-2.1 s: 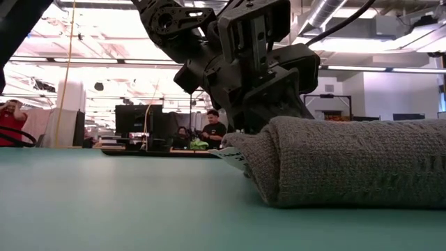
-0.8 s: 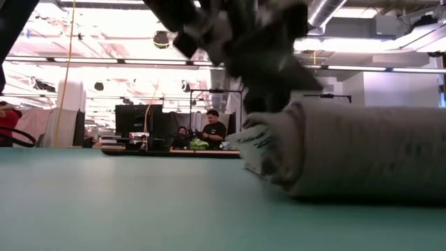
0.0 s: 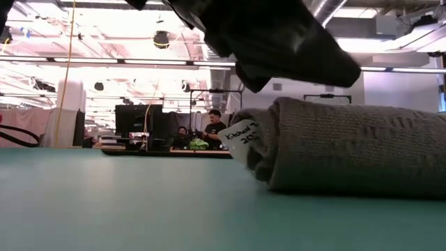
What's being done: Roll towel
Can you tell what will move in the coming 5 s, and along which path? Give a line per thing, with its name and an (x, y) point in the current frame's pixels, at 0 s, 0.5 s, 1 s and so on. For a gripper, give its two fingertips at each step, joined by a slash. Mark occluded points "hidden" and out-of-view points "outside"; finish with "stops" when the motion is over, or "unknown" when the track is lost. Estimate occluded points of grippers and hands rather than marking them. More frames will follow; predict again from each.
grey rolled towel: (347, 149) (347, 149) (347, 150) (339, 155) (321, 163) (315, 166) (314, 165) (309, 161) (301, 154) (303, 155) (306, 152)
left gripper: (357, 75)/(330, 85) (357, 69)/(330, 84) (340, 108)/(314, 115) (323, 143)/(293, 147) (308, 146)/(276, 157) (286, 158)/(269, 160) (286, 153)/(269, 160) (285, 135)/(269, 155) (259, 106)/(256, 146) (268, 89)/(265, 123) (299, 53)/(287, 84)

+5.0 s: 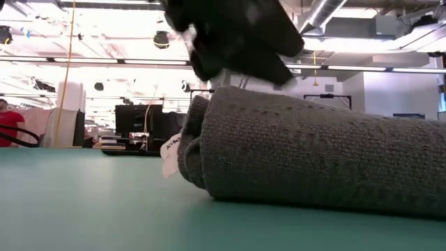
grey rolled towel: (307, 152) (316, 162) (323, 166) (328, 167) stops
left gripper: (301, 50)/(289, 81) (298, 126)/(277, 138) (302, 146)/(282, 156) (307, 150)/(287, 160) (307, 150)/(287, 160) (307, 150)/(287, 160) (307, 150)/(287, 160) (307, 149)/(287, 160) stops

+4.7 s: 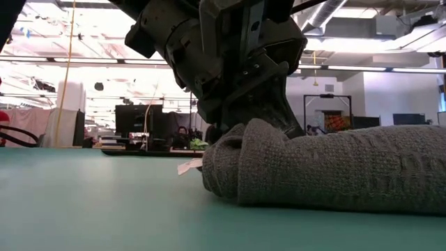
grey rolled towel: (328, 168) (332, 166) (337, 160) (336, 156) (332, 155) (328, 157) (324, 153) (325, 143) (327, 145) (330, 155) (331, 162)
left gripper: (307, 148)/(287, 160) (309, 146)/(291, 158) (306, 141)/(291, 154) (300, 122)/(282, 137) (363, 119)/(340, 134) (392, 142)/(371, 152) (399, 155)/(381, 163) (385, 147)/(368, 156) (349, 123)/(332, 133) (358, 143)/(342, 151) (364, 155)/(349, 162)

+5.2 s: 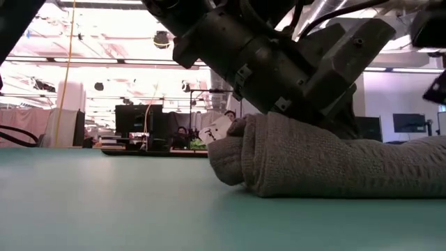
grey rolled towel: (331, 162) (331, 163) (331, 163) (327, 164) (314, 160) (322, 148) (300, 140) (226, 143) (224, 143) (222, 150) (248, 156)
left gripper: (364, 155)/(350, 162) (361, 157)/(347, 163) (361, 157)/(347, 163) (370, 153)/(355, 162) (402, 146)/(382, 159) (391, 138)/(369, 156) (345, 122)/(323, 145) (240, 70)/(222, 89) (241, 28)/(210, 26) (243, 121)/(214, 123) (261, 143)/(236, 147)
right gripper: outside outside outside outside outside outside outside (362, 149)/(345, 152) (359, 149)/(342, 152) (353, 149)/(335, 150) (375, 149)/(347, 146)

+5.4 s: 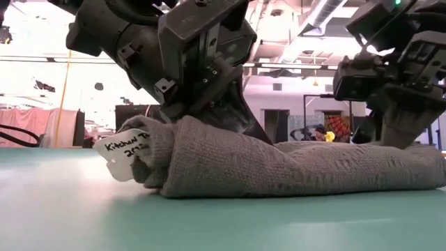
grey rolled towel: (270, 161) (275, 160) (279, 159) (281, 159) (279, 159) (261, 155) (241, 151) (233, 155) stops
left gripper: (275, 151)/(254, 156) (277, 150)/(257, 156) (280, 149)/(260, 155) (264, 144)/(245, 152) (223, 134)/(203, 144) (183, 139)/(167, 147) (157, 135)/(138, 144) (187, 91)/(141, 107) (238, 87)/(189, 97) (273, 94)/(249, 109) (277, 107)/(261, 120)
right gripper: (394, 149)/(357, 144) (406, 141)/(368, 138) (418, 133)/(379, 133) (421, 137)/(382, 136) (412, 161)/(373, 152) (367, 124)/(363, 127) (329, 81)/(361, 101) (359, 78)/(386, 106) (397, 70)/(408, 104) (416, 55)/(435, 89) (415, 49)/(445, 89)

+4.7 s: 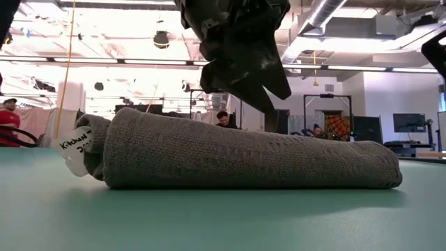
grey rolled towel: (233, 155) (233, 155) (231, 155) (199, 154) (121, 152) (65, 153) (44, 153) (38, 152) stops
left gripper: (287, 97)/(273, 114) (278, 115)/(263, 126) (276, 136)/(262, 143) (250, 151)/(237, 153) (169, 150)/(162, 152) (72, 148)/(73, 150) (25, 146)/(31, 148) (36, 136)/(36, 137) (64, 130)/(53, 129) (85, 115)/(76, 115) (118, 79)/(110, 83)
right gripper: (423, 49)/(445, 84) (414, 51)/(444, 91) (405, 56)/(437, 95) (396, 60)/(430, 98) (401, 64)/(436, 100) (403, 67)/(438, 102) (389, 72)/(426, 107) (361, 75)/(396, 108) (335, 63)/(362, 94) (322, 37)/(343, 65) (309, 18)/(330, 42)

